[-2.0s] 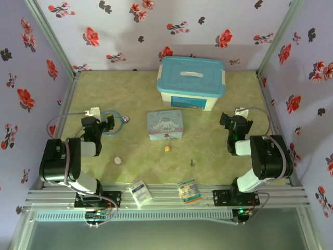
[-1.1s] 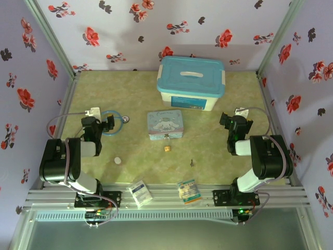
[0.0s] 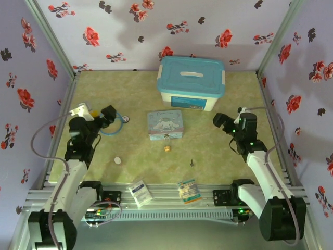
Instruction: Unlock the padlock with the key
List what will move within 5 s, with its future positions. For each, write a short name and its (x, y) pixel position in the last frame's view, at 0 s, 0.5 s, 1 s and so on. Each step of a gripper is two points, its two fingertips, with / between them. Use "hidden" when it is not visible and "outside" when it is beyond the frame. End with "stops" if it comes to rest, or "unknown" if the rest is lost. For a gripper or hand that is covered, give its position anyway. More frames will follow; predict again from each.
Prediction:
small metal key: (192, 163) (192, 163) hidden hidden hidden hidden (188, 158) (181, 158) (180, 159) hidden hidden
robot's left gripper: (97, 111)/(111, 105) (140, 138)/(153, 136) (150, 147)/(163, 145) (147, 147)/(160, 143) (148, 148)/(161, 144) (155, 149)/(168, 145) (168, 150)/(176, 145) (176, 154)/(180, 149) (179, 151)/(179, 150) (178, 144)/(178, 144) (172, 138)/(172, 138)
robot's right gripper: (217, 116)/(232, 123) (192, 150)/(205, 151) (190, 163)/(198, 163) (191, 165)/(196, 165) (194, 164)/(194, 164) (193, 165)/(194, 165) (190, 161)/(190, 161) (181, 159)/(182, 159) (181, 159)/(181, 159) (179, 155)/(190, 150) (173, 150)/(177, 144)

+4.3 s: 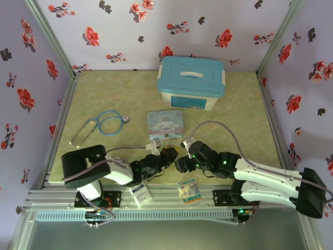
small metal key: hidden hidden hidden hidden (169, 143) (173, 144) (179, 146) (185, 150) (187, 149) (188, 152) (187, 153)
robot's left gripper: (179, 150)/(179, 150) (174, 141)/(175, 141) (172, 136)/(172, 136) (171, 134)/(171, 134) (170, 133)/(170, 133) (169, 132)/(169, 132) (153, 132)/(162, 130) (155, 144)/(168, 142) (164, 142)/(176, 142) (165, 146)/(173, 146) (168, 147)/(171, 147)
robot's right gripper: (177, 161)/(187, 155) (175, 152)/(181, 147) (171, 146)/(173, 142) (171, 142)/(171, 140) (169, 142)/(168, 140) (169, 141)/(169, 141) (178, 143)/(178, 143) (187, 150)/(187, 150) (188, 150)/(189, 150) (190, 152)/(190, 152) (189, 153)/(190, 153)

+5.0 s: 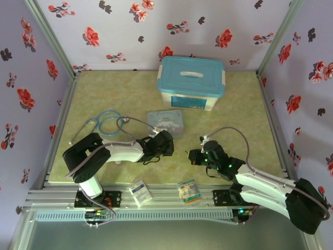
small metal key: (187, 153) (184, 153) (181, 154) (178, 154) (177, 151) (176, 149) (176, 147) (177, 146) (177, 144) (176, 149) (183, 150)
robot's left gripper: (168, 147)/(171, 147) (169, 146)/(170, 146) (170, 146)/(171, 145) (170, 144)/(171, 144) (171, 143)/(171, 142) (171, 143)/(172, 142) (171, 142)/(172, 141) (172, 141)/(172, 140) (173, 142)/(173, 141) (176, 141)/(177, 140) (172, 144)/(173, 143)
robot's right gripper: (189, 153)/(190, 153) (185, 152)/(185, 152) (183, 153)/(184, 153) (180, 154)/(180, 154) (177, 150)/(177, 151) (177, 148)/(177, 148) (177, 147)/(177, 147) (179, 143)/(179, 143) (179, 141)/(179, 141) (176, 147)/(176, 147) (185, 147)/(185, 147)

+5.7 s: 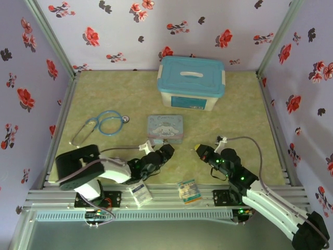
small metal key: (194, 149) (188, 140) (180, 139) (177, 138) (176, 138) (175, 139) (174, 137) (173, 134) (172, 132) (172, 133) (179, 137)
robot's left gripper: (168, 152)/(173, 147) (172, 142)/(177, 137) (175, 140)/(178, 136) (175, 138)/(176, 136) (175, 137)/(175, 137) (172, 129)/(172, 128) (172, 130)/(172, 130) (172, 127)/(172, 127) (170, 128)/(170, 128) (168, 129)/(171, 129) (158, 132)/(169, 130)
robot's right gripper: (196, 146)/(196, 146) (190, 136)/(190, 136) (181, 136)/(181, 136) (180, 134)/(180, 134) (179, 135)/(179, 135) (183, 135)/(191, 133) (175, 135)/(175, 133) (172, 136)/(171, 134) (173, 133)/(172, 132) (173, 133)/(173, 133) (182, 136)/(182, 136)

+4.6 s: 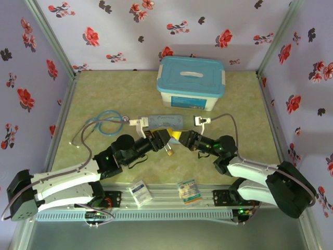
small metal key: (172, 133) (181, 138) (188, 143) (190, 145) (191, 147) (191, 148) (191, 151) (189, 155) (187, 153) (185, 152) (185, 149)
brass padlock: (169, 149) hidden hidden hidden hidden hidden (174, 147) (173, 149) (175, 147) (176, 146) (177, 145)
robot's left gripper: (165, 129)/(171, 129) (159, 135)/(170, 132) (158, 150)/(169, 146) (163, 152)/(173, 148) (171, 148)/(174, 147) (173, 148)/(178, 146) (176, 147)/(177, 146) (175, 151)/(176, 150) (177, 147)/(178, 147) (178, 145)/(179, 144) (178, 144)/(179, 143)
robot's right gripper: (173, 133)/(173, 133) (184, 137)/(184, 137) (191, 144)/(191, 144) (192, 146)/(193, 146) (193, 146)/(194, 146) (193, 149)/(194, 149) (193, 151)/(194, 151) (189, 156)/(189, 156) (188, 153)/(188, 153) (186, 151)/(187, 151) (187, 150)/(187, 150)

